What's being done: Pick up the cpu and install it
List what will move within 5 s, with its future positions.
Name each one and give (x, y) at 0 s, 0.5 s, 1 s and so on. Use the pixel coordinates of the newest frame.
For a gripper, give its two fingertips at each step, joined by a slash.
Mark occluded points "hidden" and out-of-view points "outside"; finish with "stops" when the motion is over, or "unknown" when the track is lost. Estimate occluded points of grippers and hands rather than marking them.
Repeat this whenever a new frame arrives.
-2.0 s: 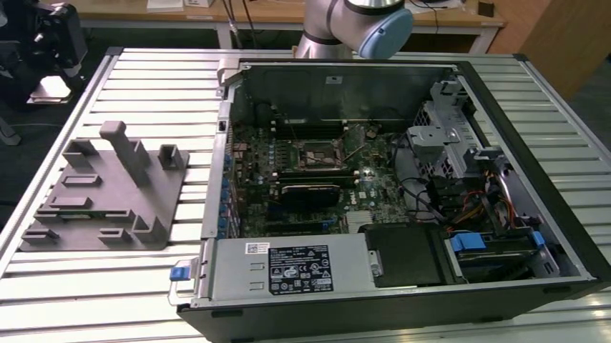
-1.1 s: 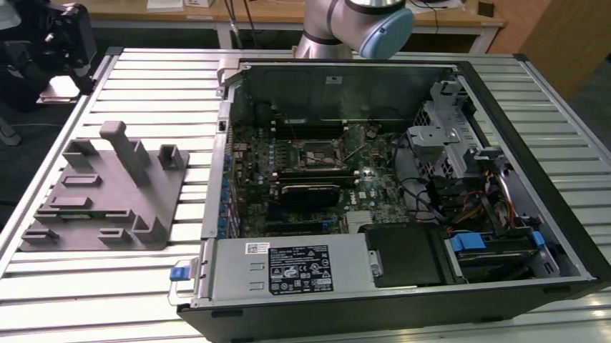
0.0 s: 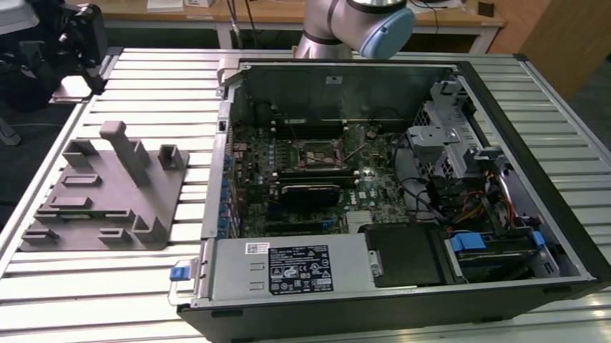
silver square CPU: (73, 90) (78, 89) (84, 89) (89, 89) (95, 89) (100, 88) (105, 88) (110, 88) (115, 88) (120, 88) (125, 88)
gripper: (98, 89)/(62, 90) (103, 89)/(67, 90) (109, 89)/(73, 90) (114, 89)/(78, 90) (119, 89)/(83, 90) (124, 89)/(89, 90) (129, 89)/(94, 90) (134, 89)/(99, 90) (139, 89)/(103, 90) (143, 89)/(108, 90) (148, 89)/(113, 90)

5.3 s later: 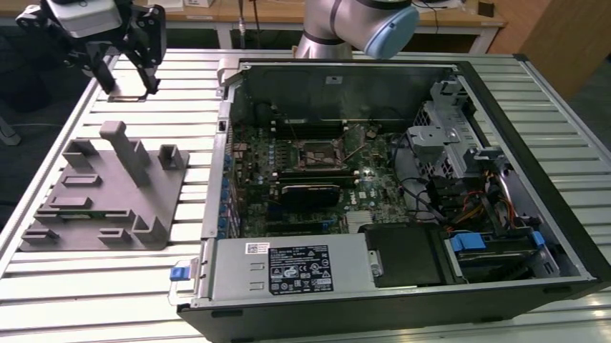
silver square CPU: (128, 88) (132, 88) (137, 88) (141, 88) (146, 88) (152, 88) (159, 88) (168, 88) (177, 88) (184, 88) (189, 88)
gripper: (151, 89)/(116, 90) (155, 89)/(120, 89) (159, 89)/(124, 89) (164, 89)/(128, 89) (168, 89)/(133, 89) (174, 89)/(139, 89) (181, 89)/(146, 89) (189, 89)/(154, 89) (198, 89)/(163, 89) (204, 88)/(170, 89) (210, 88)/(175, 89)

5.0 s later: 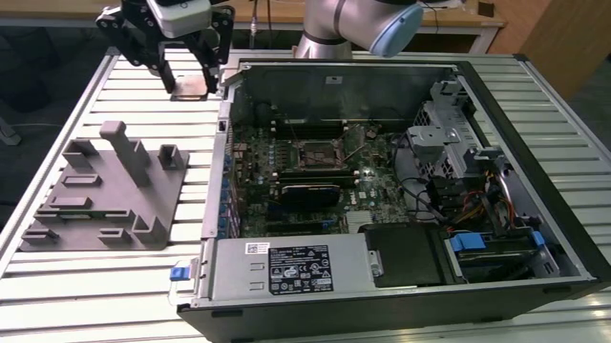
silver square CPU: (189, 88) (194, 87) (199, 87) (203, 87) (208, 87) (212, 87) (217, 87) (221, 87) (227, 87) (235, 87) (244, 88)
gripper: (210, 88)/(175, 89) (214, 88)/(179, 89) (218, 88)/(184, 89) (223, 88)/(189, 89) (228, 88)/(193, 89) (231, 88)/(197, 89) (236, 88)/(201, 89) (241, 88)/(206, 89) (246, 88)/(212, 89) (253, 88)/(219, 89) (261, 90)/(227, 90)

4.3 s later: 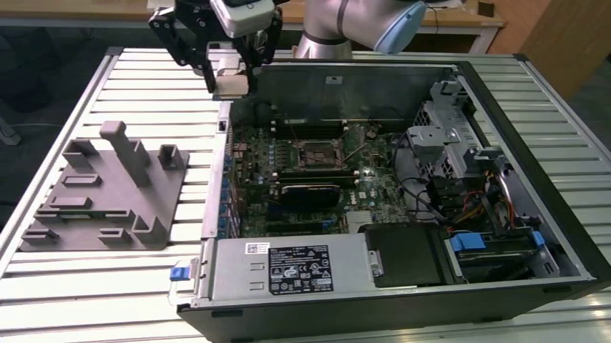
silver square CPU: (231, 87) (240, 88) (249, 90) (259, 93) (268, 96) (278, 99) (285, 102) (292, 105) (298, 108) (304, 111) (307, 116)
gripper: (250, 88)/(216, 89) (258, 89)/(224, 89) (266, 92)/(233, 92) (276, 95)/(243, 96) (285, 98)/(252, 99) (293, 101)/(261, 101) (301, 103)/(269, 104) (308, 107)/(277, 107) (314, 110)/(283, 111) (319, 114)/(288, 114) (322, 118)/(292, 119)

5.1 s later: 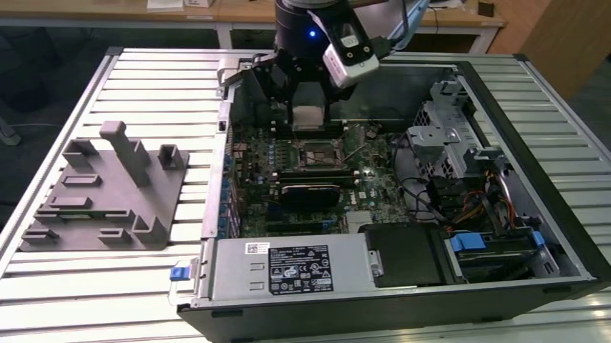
silver square CPU: (307, 117) (309, 121) (311, 124) (313, 128) (314, 131) (314, 134) (314, 134) (314, 135) (315, 136) stops
gripper: (322, 119)/(292, 119) (323, 123)/(294, 123) (325, 126)/(296, 127) (326, 129)/(297, 130) (327, 133)/(299, 134) (327, 135)/(299, 136) (327, 136)/(300, 137) (327, 137)/(300, 138) (327, 137)/(301, 138) (329, 138)/(303, 140) (331, 140)/(305, 141)

